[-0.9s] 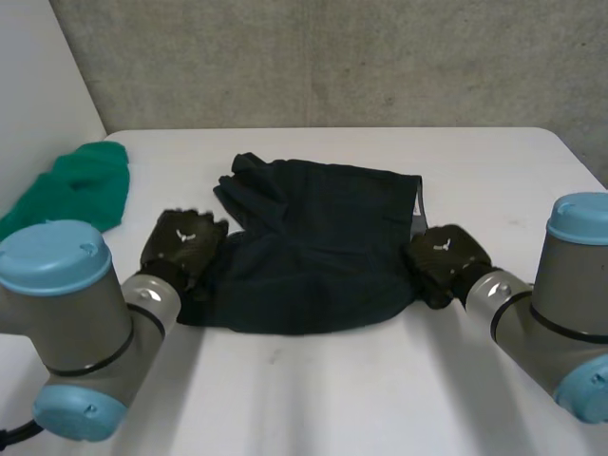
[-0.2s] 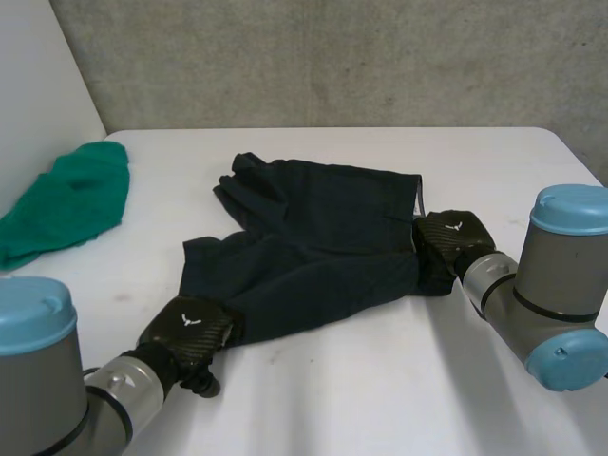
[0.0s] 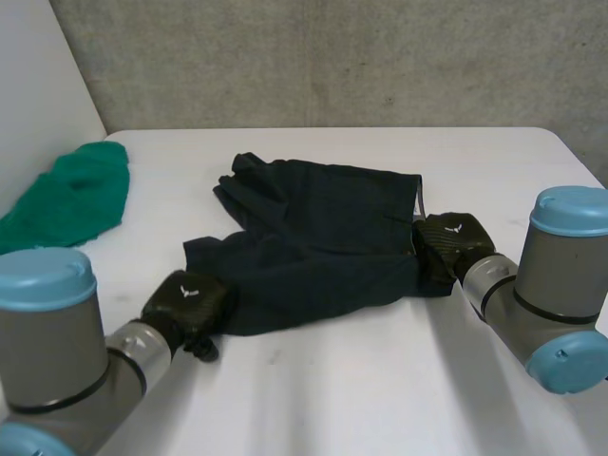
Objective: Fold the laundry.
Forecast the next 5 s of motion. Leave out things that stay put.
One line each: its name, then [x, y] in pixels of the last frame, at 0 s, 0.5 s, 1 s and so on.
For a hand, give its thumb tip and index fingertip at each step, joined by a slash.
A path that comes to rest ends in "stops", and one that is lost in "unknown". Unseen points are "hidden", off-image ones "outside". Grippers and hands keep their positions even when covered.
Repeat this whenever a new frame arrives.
black shorts: [308, 248] [313, 237] [315, 234] [315, 209] [314, 184] [304, 85] [302, 231] [286, 338] [287, 337] [284, 333] [275, 320]
left robot hand: [222, 305]/[229, 293] [227, 260]/[233, 250] [231, 246]/[237, 237] [211, 177]/[217, 164] [192, 108]/[197, 91] [155, 55]/[155, 34] [184, 260]/[188, 247] [200, 309]/[201, 289] [194, 250]/[199, 237] [175, 254]/[181, 240] [163, 229]/[172, 205]
right robot hand: [421, 243]/[416, 228] [421, 244]/[415, 229] [420, 242]/[414, 227] [429, 173]/[423, 157] [439, 105]/[432, 86] [429, 48]/[424, 28] [407, 249]/[399, 235] [424, 349]/[417, 333] [421, 336]/[414, 321] [415, 319]/[407, 304] [402, 276]/[395, 260]

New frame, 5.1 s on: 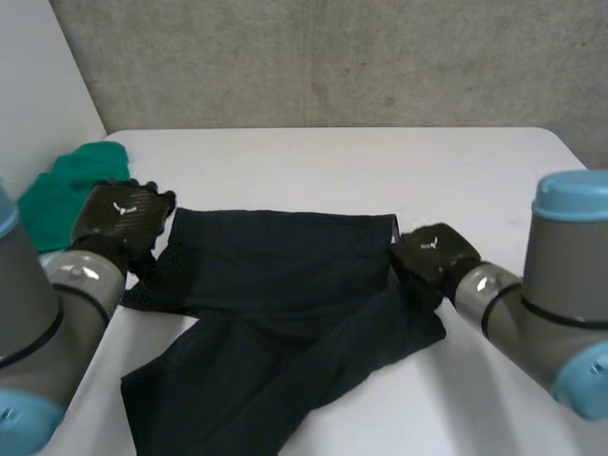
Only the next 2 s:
black shorts: [273, 317] [276, 304] [276, 303] [291, 268] [299, 247]
left robot hand: [161, 224]/[170, 199] [198, 356]/[199, 332] [211, 405]/[219, 390] [214, 271]/[220, 251] [216, 190]/[221, 168]
right robot hand: [400, 267]/[392, 251] [407, 252]/[400, 235] [409, 255]/[403, 237] [390, 213]/[384, 194] [379, 188]/[372, 168]

